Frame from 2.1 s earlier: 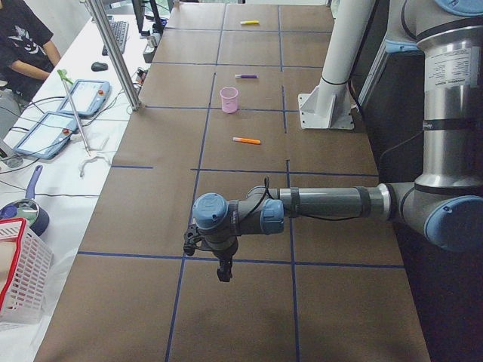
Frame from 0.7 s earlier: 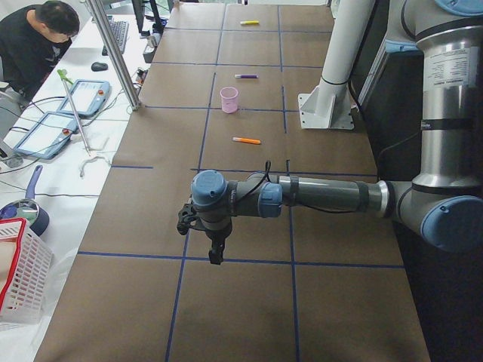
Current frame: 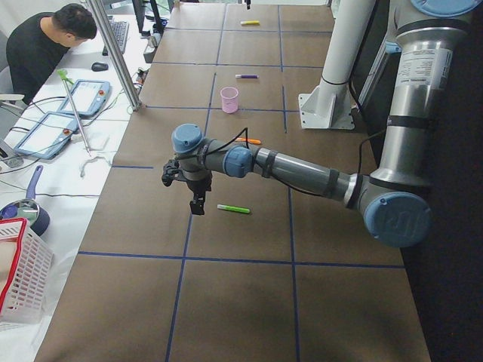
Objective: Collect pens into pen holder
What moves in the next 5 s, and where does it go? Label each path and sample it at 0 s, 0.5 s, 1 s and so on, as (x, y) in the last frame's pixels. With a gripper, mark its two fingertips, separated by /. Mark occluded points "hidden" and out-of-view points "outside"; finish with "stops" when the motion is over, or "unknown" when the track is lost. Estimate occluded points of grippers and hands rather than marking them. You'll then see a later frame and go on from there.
robot's left gripper: (202, 215)/(208, 193) (205, 190)/(212, 171) (210, 191)/(217, 173) (210, 194)/(217, 176) (211, 194)/(218, 176) (212, 194)/(220, 176) (216, 202)/(223, 185) (217, 211)/(224, 194) (217, 215)/(225, 198) (218, 214)/(225, 200) (221, 211)/(224, 204)
robot's right gripper: (248, 10)/(245, 3) (248, 12)/(245, 6) (249, 14)/(246, 8) (249, 20)/(247, 14) (249, 24)/(247, 18) stops

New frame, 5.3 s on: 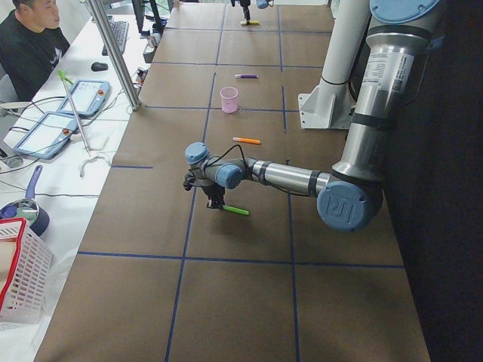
green pen: (233, 210) (221, 184) (208, 157) (201, 131) (208, 104) (214, 82) (219, 84) (223, 87) (224, 91) (225, 95) (227, 98)
robot's left gripper: (222, 208)/(223, 205) (217, 197)/(218, 194) (198, 170)/(200, 167) (187, 121)/(189, 119) (196, 93)/(197, 91) (204, 76)/(206, 73) (212, 76)/(213, 73) (214, 85)/(215, 83) (215, 89)/(217, 87) (215, 91)/(219, 83) (211, 92)/(219, 77)

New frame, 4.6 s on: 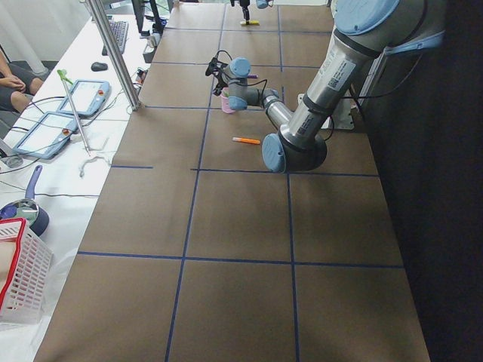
yellow pen: (250, 23) (250, 23) (250, 23) (247, 21) (243, 19) (239, 17) (228, 10) (219, 12) (213, 25) (214, 37) (217, 49)
robot's left gripper: (215, 91)/(220, 82) (210, 92)/(217, 77) (207, 95)/(212, 79) (208, 98)/(211, 82) (207, 108)/(211, 91) (210, 122)/(215, 107) (221, 132)/(227, 118) (233, 143)/(239, 130) (238, 145)/(244, 132) stops
robot's right gripper: (248, 25)/(245, 19) (248, 25)/(245, 19) (248, 25)/(246, 20) (248, 25)/(247, 23) (247, 24)/(246, 23) (239, 20)/(238, 19) (227, 11)/(226, 10) (214, 11)/(213, 10) (210, 27)/(209, 25) (210, 38)/(210, 37) (215, 52)/(214, 51)

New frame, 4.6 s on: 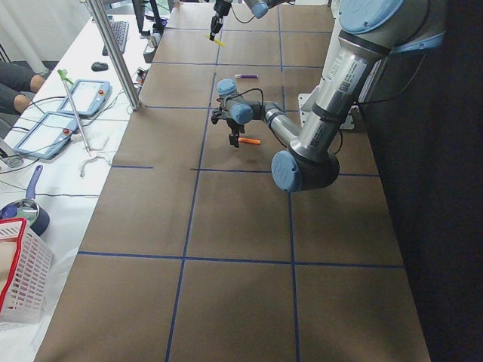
yellow pen: (215, 41) (218, 51) (220, 62) (220, 73) (220, 81) hidden hidden hidden hidden hidden hidden
orange pen: (247, 140) (247, 140) (247, 140) (247, 140) (247, 140) (247, 140) (247, 140) (247, 140) (247, 140) (243, 137) (238, 134)
robot's left gripper: (237, 147)/(243, 134) (238, 147)/(243, 134) (238, 147)/(243, 134) (238, 146)/(243, 133) (238, 147)/(243, 134) (238, 147)/(243, 134) (238, 147)/(243, 134) (238, 148)/(243, 135) (239, 145)/(242, 138) (240, 143)/(241, 140) (234, 138)/(235, 136)
robot's right gripper: (211, 41)/(210, 40) (217, 56)/(216, 55) (219, 64)/(218, 62) (216, 72)/(215, 70) (219, 85)/(218, 83) (222, 89)/(221, 87) (223, 89)/(221, 84) (221, 83)/(218, 75) (216, 63)/(214, 56) (215, 57)/(213, 50) (221, 58)/(219, 49)

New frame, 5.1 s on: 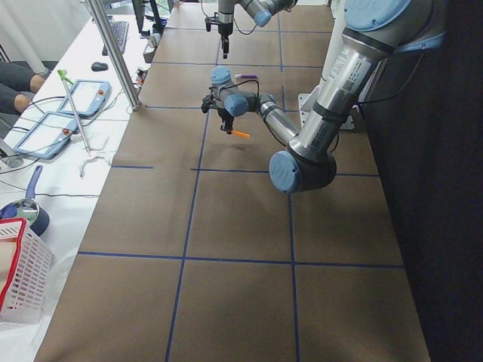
orange pen: (236, 133) (226, 116) (219, 102) (215, 91) (214, 84) (213, 77) (213, 73) (217, 81) (220, 88) (224, 95) (228, 100)
robot's left gripper: (230, 135)/(231, 132) (219, 119)/(220, 116) (210, 99)/(211, 96) (208, 90)/(209, 87) (205, 84)/(206, 81) (201, 77)/(201, 74) (208, 72)/(208, 69) (208, 73)/(209, 70) (213, 85)/(214, 82) (218, 92)/(218, 89) (219, 94)/(221, 85)
robot's right gripper: (224, 59)/(223, 50) (236, 61)/(235, 52) (237, 72)/(236, 63) (237, 79)/(236, 70) (239, 79)/(239, 70) (240, 79)/(240, 70) stops

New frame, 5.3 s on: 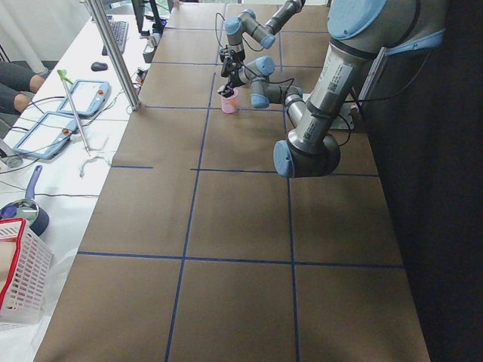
purple pen: hidden hidden hidden hidden hidden (236, 69) (228, 66) (219, 63) (212, 61) (210, 70) (211, 79)
robot's left gripper: (219, 94)/(223, 78) (213, 92)/(217, 76) (201, 94)/(204, 77) (197, 97)/(200, 79) (192, 101)/(195, 84) (175, 122)/(183, 107) (151, 182)/(166, 165) (156, 249)/(173, 226) (168, 266)/(184, 242) stops
robot's right gripper: (243, 81)/(242, 72) (243, 81)/(243, 73) (243, 81)/(243, 76) (243, 79)/(243, 78) (241, 77)/(241, 75) (233, 71)/(232, 70) (227, 69)/(227, 67) (219, 67)/(219, 65) (206, 60)/(206, 59) (202, 64)/(202, 62) (206, 79)/(205, 77)

